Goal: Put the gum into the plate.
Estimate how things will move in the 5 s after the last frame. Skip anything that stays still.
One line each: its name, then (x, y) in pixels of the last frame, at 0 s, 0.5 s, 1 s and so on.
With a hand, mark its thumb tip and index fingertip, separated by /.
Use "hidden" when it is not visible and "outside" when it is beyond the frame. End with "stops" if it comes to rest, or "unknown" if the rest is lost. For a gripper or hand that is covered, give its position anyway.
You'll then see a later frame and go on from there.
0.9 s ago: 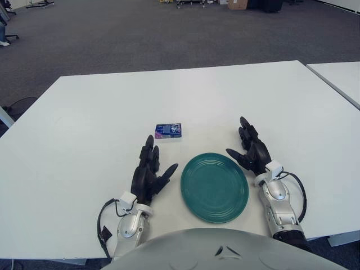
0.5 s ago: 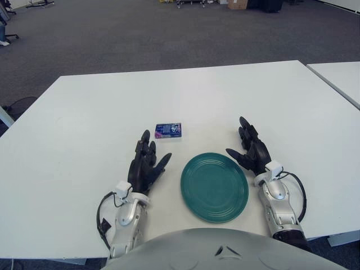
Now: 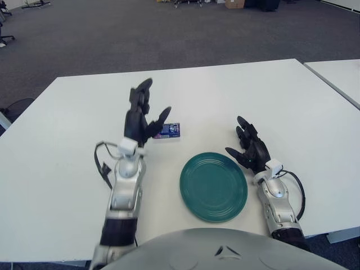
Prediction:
blue gum pack: (169, 130) (169, 130) (169, 130) (169, 130) (169, 130) (169, 130) (167, 128) (165, 125) (166, 119) (167, 110) (178, 103)
left robot hand: (170, 107)/(151, 79) (174, 111)/(169, 80) (175, 126)/(175, 100) (176, 141)/(180, 119) (177, 141)/(181, 119) (176, 140)/(180, 118) (173, 137)/(177, 117) (170, 135)/(174, 117) (170, 129)/(175, 111) (171, 122)/(177, 102) (182, 117)/(191, 94)
right robot hand: (226, 148)/(238, 116) (231, 143)/(242, 116) (233, 142)/(242, 116) (235, 141)/(242, 115) (235, 142)/(242, 115) (235, 142)/(242, 115) (237, 145)/(243, 116) (240, 148)/(243, 116) (241, 149)/(244, 115) stops

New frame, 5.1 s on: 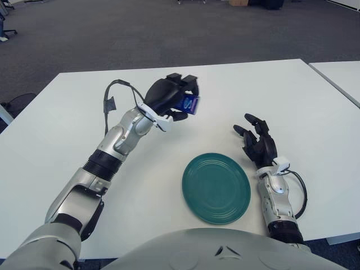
blue gum pack: (183, 102) (209, 127) (212, 161) (211, 171) (209, 179) (210, 182) (211, 186) (213, 191) (215, 194) stops
left robot hand: (187, 116)/(197, 93) (208, 142)/(224, 120) (206, 173)/(229, 156) (204, 183)/(230, 168) (200, 190)/(227, 177) (201, 192)/(228, 181) (203, 193)/(231, 175) (205, 193)/(235, 162) (201, 178)/(222, 141) (186, 139)/(183, 110) (177, 149)/(170, 116)
right robot hand: (243, 147)/(245, 115) (242, 147)/(245, 115) (242, 148)/(244, 116) (240, 149)/(243, 117) (239, 151)/(242, 118) (238, 152)/(241, 119) (237, 151)/(239, 118) (235, 149)/(238, 117) stops

